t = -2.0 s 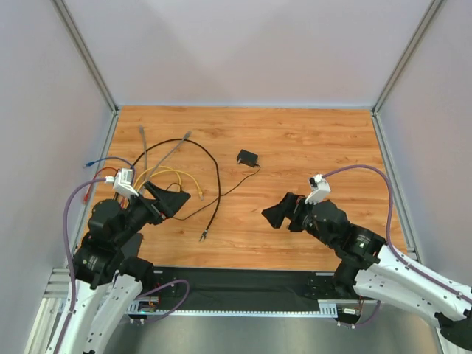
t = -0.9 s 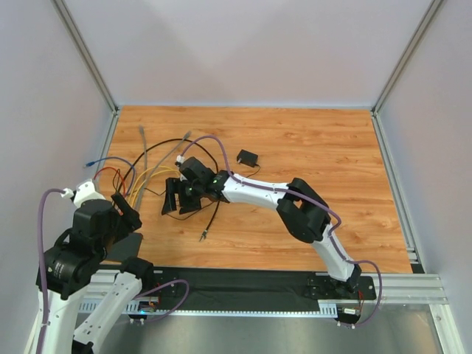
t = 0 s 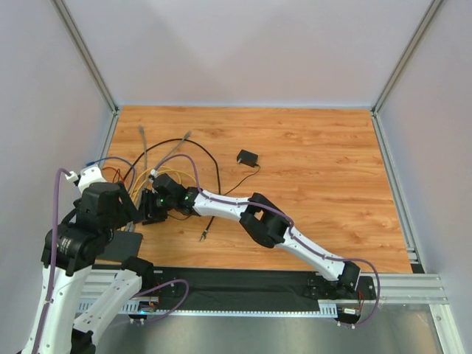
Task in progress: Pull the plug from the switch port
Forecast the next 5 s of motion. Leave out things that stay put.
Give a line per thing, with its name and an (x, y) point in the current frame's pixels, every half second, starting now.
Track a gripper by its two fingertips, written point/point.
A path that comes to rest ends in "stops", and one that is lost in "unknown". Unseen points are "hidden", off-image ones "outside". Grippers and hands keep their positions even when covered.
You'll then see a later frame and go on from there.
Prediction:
black network switch: (118, 246) (118, 246) (125, 246) (153, 233) (158, 235) (157, 236) (154, 237) (154, 237) (154, 237) (152, 242) (151, 243)
grey ethernet cable: (151, 174) (151, 174) (156, 174) (172, 164) (175, 164) (174, 165) (173, 165) (173, 165) (173, 166) (173, 170) (173, 172)
grey ethernet cable: (144, 177) (144, 177) (150, 177) (163, 167) (165, 168) (165, 169) (164, 170) (164, 170) (164, 170) stops
yellow ethernet cable: (156, 178) (156, 178) (160, 178) (176, 169) (178, 168) (178, 169) (178, 170) stops
yellow ethernet cable: (142, 179) (142, 179) (145, 179) (157, 168) (160, 169) (160, 169) stops
black ethernet cable: (176, 151) (176, 151) (178, 150) (188, 142) (192, 141) (192, 141) (192, 141) (192, 141) (192, 141) (192, 144) (192, 145)
blue ethernet cable: (131, 174) (131, 174) (135, 174) (144, 168) (146, 169) stops
red ethernet cable: (118, 176) (118, 176) (121, 178) (129, 176) (132, 177) (132, 178) (131, 178) stops
robot's left gripper: (109, 214)/(131, 204) (108, 214)/(130, 203) (114, 215)/(135, 206) (145, 222)/(158, 217) (157, 229)/(157, 229) (158, 236)/(158, 236) (155, 236)/(155, 236) (150, 237)/(150, 237) (150, 234)/(150, 234) (151, 240)/(151, 240) (152, 240)/(152, 240)
robot's right gripper: (135, 222)/(143, 223) (132, 222)/(136, 223) (144, 223)/(145, 223) (172, 209)/(173, 209) (177, 219)/(184, 219) (174, 228)/(179, 229) (162, 206)/(167, 206) (168, 228)/(173, 228) (166, 213)/(171, 213) (169, 228)/(174, 228) (167, 223)/(171, 225)

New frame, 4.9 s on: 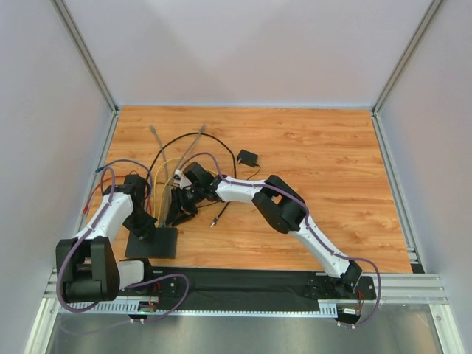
grey ethernet cable: (173, 172) (173, 172) (173, 172) (173, 172) (175, 156) (175, 167) (211, 123) (288, 141) (327, 158) (330, 166) (330, 166)
robot's right gripper: (167, 223)/(172, 225) (166, 226)/(169, 227) (166, 227)/(166, 227) (166, 225)/(166, 225) (171, 209)/(171, 209) (192, 214)/(193, 214) (224, 136)/(224, 136) (296, 158)/(296, 158) (312, 208)/(326, 210) (223, 188)/(237, 182) (175, 208)/(181, 207)

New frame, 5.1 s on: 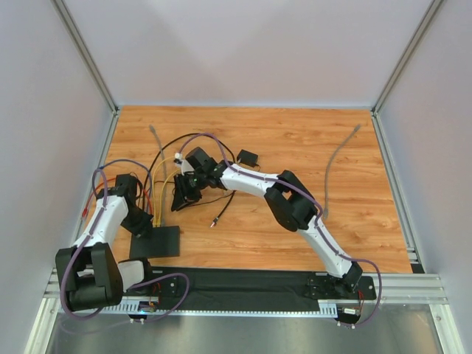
grey ethernet cable: (164, 173) (164, 173) (166, 175) (166, 176) (166, 176) (165, 176) (165, 176) (165, 173) (168, 162) (173, 166) (176, 172)
robot's right gripper: (173, 210)/(176, 210) (170, 221)/(171, 221) (167, 227)/(169, 228) (161, 222)/(165, 224) (163, 226)/(167, 227) (162, 228)/(163, 229) (161, 228)/(162, 228) (162, 227)/(163, 227) (164, 216)/(165, 216) (176, 211)/(177, 211) (186, 208)/(187, 208)

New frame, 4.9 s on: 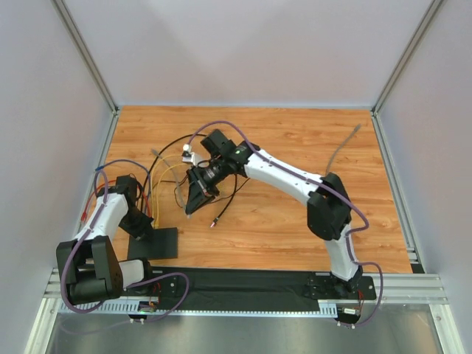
grey ethernet cable: (176, 177) (176, 136) (313, 84) (335, 145) (340, 163) stops
robot's left gripper: (150, 240)/(150, 240) (150, 240)/(150, 240) (149, 233)/(149, 233) (150, 223)/(150, 223) (139, 221)/(139, 221) (139, 222)/(139, 222) (142, 224)/(142, 224) (142, 225)/(142, 225) (142, 224)/(142, 224) (148, 231)/(148, 231) (151, 236)/(151, 236)
robot's right gripper: (187, 212)/(188, 213) (196, 159)/(197, 159) (288, 117)/(289, 118) (301, 183)/(302, 183) (311, 198)/(320, 203) (210, 185)/(222, 183) (169, 209)/(175, 209) (167, 224)/(173, 224) (167, 228)/(171, 229) (161, 228)/(165, 230) (157, 230)/(161, 232)

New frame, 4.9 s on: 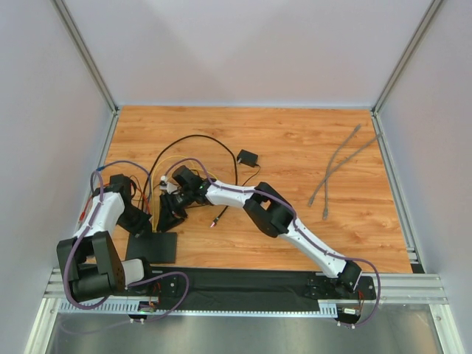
yellow ethernet cable: (177, 176) (176, 175) (174, 173) (174, 173) (180, 168) (184, 143) (278, 83) (341, 152) (341, 161) stops
robot's left gripper: (151, 236)/(151, 236) (152, 239)/(152, 239) (151, 242)/(151, 242) (150, 245)/(150, 245) (150, 245)/(150, 245) (146, 236)/(146, 236) (142, 226)/(142, 226) (129, 214)/(129, 214) (123, 217)/(123, 217) (127, 220)/(127, 220) (134, 228)/(134, 228)
robot's right gripper: (158, 230)/(162, 232) (154, 231)/(156, 231) (154, 228)/(154, 228) (155, 226)/(155, 227) (160, 220)/(160, 220) (171, 197)/(171, 197) (254, 122)/(254, 122) (299, 178)/(299, 178) (302, 188)/(314, 193) (213, 177)/(231, 175) (163, 208)/(171, 208)

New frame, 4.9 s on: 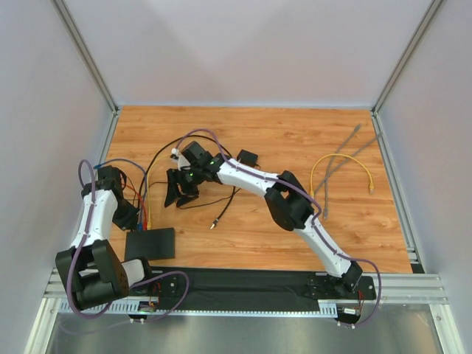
black network switch: (150, 244) (150, 245) (150, 246) (150, 247) (150, 247) (150, 247) (150, 247) (150, 248) (157, 253) stops
robot's left gripper: (134, 228)/(134, 228) (134, 228)/(134, 228) (135, 230)/(135, 230) (134, 230)/(134, 230) (137, 231)/(137, 231) (137, 231)/(137, 231) (137, 231)/(137, 231) (135, 226)/(135, 226) (130, 227)/(130, 227) (141, 235)/(141, 235) (145, 236)/(145, 236)
robot's right gripper: (166, 205)/(176, 206) (156, 224)/(161, 224) (156, 230)/(160, 230) (152, 229)/(157, 230) (151, 229)/(154, 230) (150, 230)/(152, 231) (150, 230)/(152, 231) (150, 232)/(154, 233) (163, 238)/(166, 239) (158, 234)/(161, 235) (157, 238)/(160, 238)

